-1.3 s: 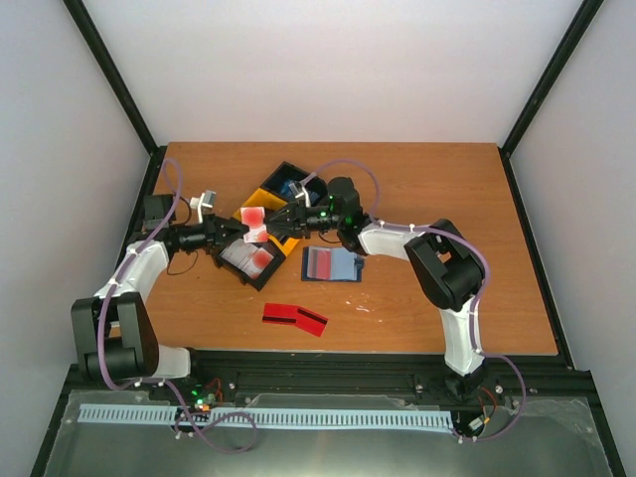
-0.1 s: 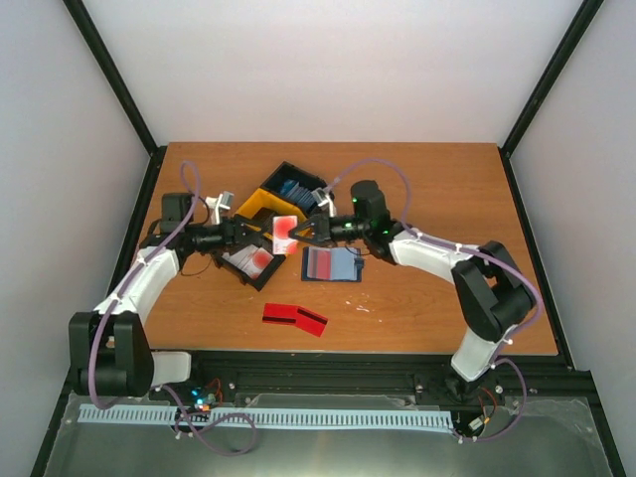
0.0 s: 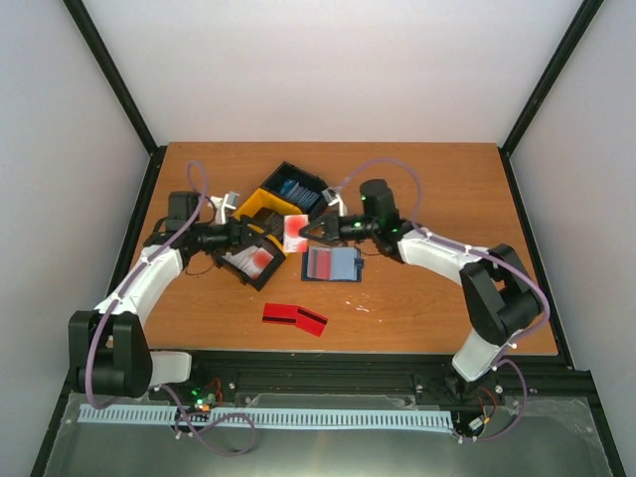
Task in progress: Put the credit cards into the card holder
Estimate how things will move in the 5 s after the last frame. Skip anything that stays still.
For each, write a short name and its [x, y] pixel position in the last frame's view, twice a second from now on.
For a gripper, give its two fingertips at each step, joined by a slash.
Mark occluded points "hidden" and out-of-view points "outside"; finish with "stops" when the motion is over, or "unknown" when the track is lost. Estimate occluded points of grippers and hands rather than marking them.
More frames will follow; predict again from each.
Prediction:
white card with red circles: [296, 234] [310, 242] [324, 251] [338, 260] [336, 259] [335, 252] [335, 261] [327, 264] [321, 264] stops
robot's left gripper: [261, 238]/[272, 230] [302, 250]/[320, 247] [309, 261]/[315, 260] [309, 262]/[312, 261] [308, 262]/[312, 262] [308, 262]/[312, 261] [309, 262]/[312, 261] [309, 262]/[313, 261] [306, 263]/[312, 263] stops
robot's right gripper: [301, 233]/[301, 233] [347, 250]/[348, 250] [346, 258]/[346, 258] [341, 260]/[342, 260] [338, 259]/[339, 259] [339, 251]/[339, 251] [339, 260]/[339, 261] [328, 265]/[328, 265] [323, 263]/[324, 263] [320, 261]/[322, 262] [324, 261]/[328, 264]

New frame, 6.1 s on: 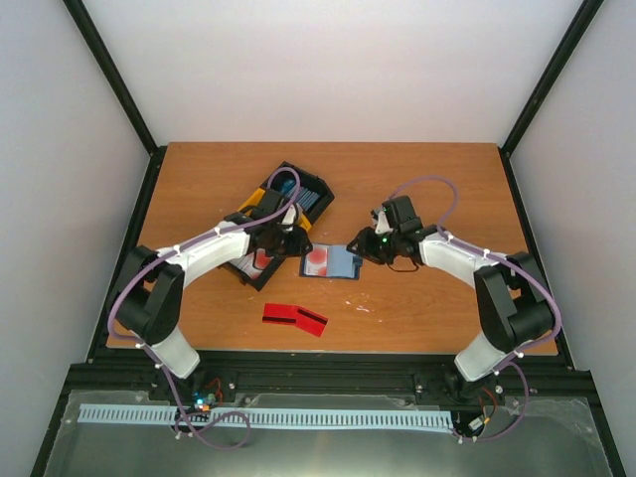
robot's left gripper: [299, 250]/[312, 249] [302, 259]/[310, 258] [301, 266]/[306, 265] [302, 266]/[306, 265] [301, 265]/[307, 265] [301, 265]/[308, 265] [301, 265]/[308, 265] [301, 265]/[308, 265] [298, 251]/[306, 250] [310, 245]/[318, 244] [315, 252]/[323, 251]
robot's right gripper: [347, 248]/[357, 252] [339, 262]/[348, 267] [332, 256]/[340, 262] [317, 248]/[323, 255] [319, 242]/[327, 247] [341, 259]/[350, 264] [341, 260]/[347, 263] [324, 250]/[328, 253] [323, 252]/[330, 255] [318, 260]/[328, 263] [320, 261]/[332, 264]

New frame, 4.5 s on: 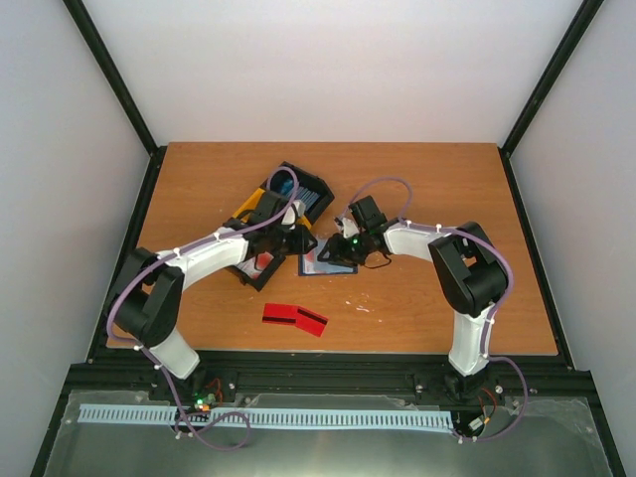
robot's left gripper: [310, 245]/[317, 244] [315, 251]/[323, 250] [308, 258]/[314, 257] [304, 259]/[310, 259] [304, 253]/[309, 253] [294, 233]/[302, 232] [268, 225]/[286, 229] [250, 246]/[260, 247] [250, 254]/[259, 255] stops
robot's right gripper: [318, 259]/[328, 262] [319, 261]/[331, 264] [327, 260]/[339, 263] [334, 248]/[347, 250] [321, 248]/[327, 249] [314, 261]/[319, 262] [323, 224]/[329, 225] [330, 238]/[336, 239] stops

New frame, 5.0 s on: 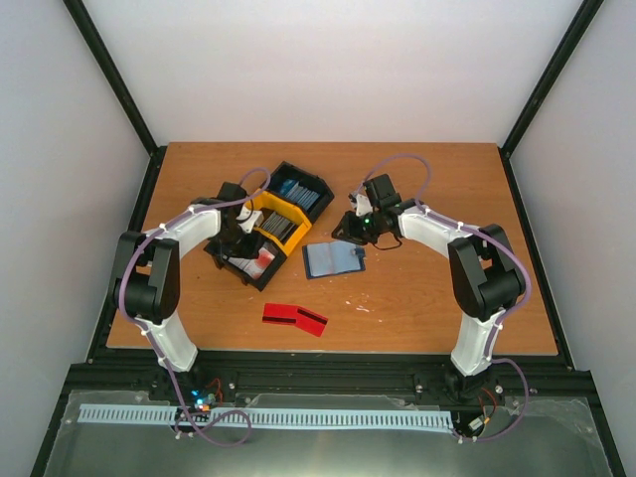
white card with red circles: [255, 260] [253, 260] [250, 259] [250, 259] [250, 256] [250, 245] [243, 231] [238, 227] [240, 232] [247, 234] [250, 236]
robot's left gripper: [254, 256]/[258, 257] [258, 256]/[260, 256] [262, 259]/[267, 259] [260, 261]/[268, 261] [260, 259]/[262, 259] [249, 236]/[251, 236] [241, 215]/[242, 214] [231, 225]/[232, 225] [232, 230]/[234, 228] [234, 237]/[238, 234] [237, 241]/[240, 237]
robot's right gripper: [333, 235]/[339, 237] [333, 237]/[339, 239] [333, 237]/[338, 238] [333, 236]/[338, 238] [332, 236]/[337, 237] [309, 228]/[321, 232] [253, 215]/[265, 219] [237, 226]/[243, 229] [242, 229]/[244, 230] [251, 232]/[251, 232] [255, 235]/[255, 235]

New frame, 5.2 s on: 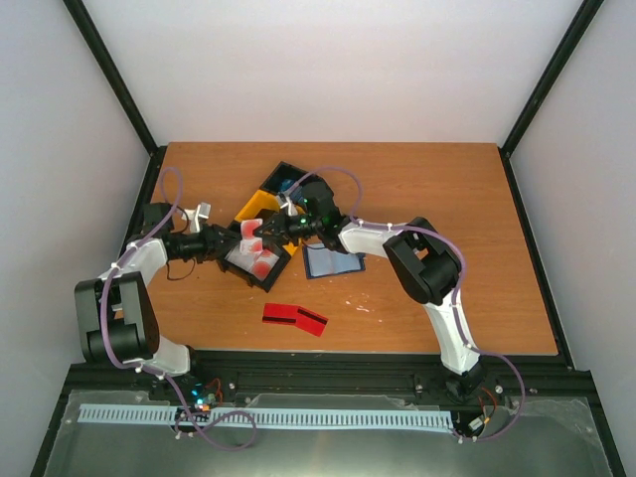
white card with red circles: hidden hidden hidden hidden hidden [253, 233] [254, 238] [254, 243] [252, 247] [249, 254] [247, 259]
robot's left gripper: [236, 242]/[241, 237] [238, 243]/[240, 241] [239, 243]/[239, 242] [241, 241]/[242, 239] [242, 240]/[242, 238] [242, 240]/[243, 237] [247, 240]/[247, 240] [248, 253]/[248, 252] [247, 257]/[247, 257] [241, 253]/[242, 253] [244, 249]/[244, 248]
robot's right gripper: [254, 234]/[255, 234] [253, 232]/[254, 232] [254, 232]/[254, 232] [255, 231]/[256, 231] [255, 230]/[255, 230] [255, 230]/[255, 230] [253, 229]/[253, 229] [254, 242]/[256, 244] [254, 245]/[262, 248] [250, 250]/[261, 252] [268, 248]/[288, 250]

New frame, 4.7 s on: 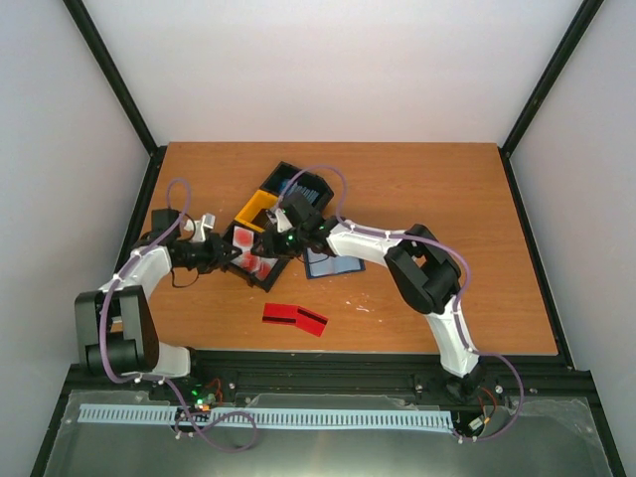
white card with red circles: [241, 243] [248, 234] [256, 220] [264, 213] [283, 218] [338, 232] [341, 243] [338, 251] [333, 255] [329, 257] [327, 258]
robot's left gripper: [241, 252]/[241, 252] [245, 246]/[246, 246] [253, 229]/[253, 229] [265, 226]/[265, 225] [267, 229]/[268, 224] [296, 241]/[310, 234] [308, 258]/[320, 256] [308, 263]/[315, 262] stops
robot's right gripper: [253, 252]/[264, 253] [275, 246]/[294, 248] [270, 223]/[283, 227] [267, 213]/[270, 217] [280, 213]/[280, 213] [345, 223]/[345, 223] [346, 251]/[346, 252] [341, 248]/[341, 248] [335, 253]/[336, 253] [327, 256]/[330, 258] [330, 249]/[341, 253]

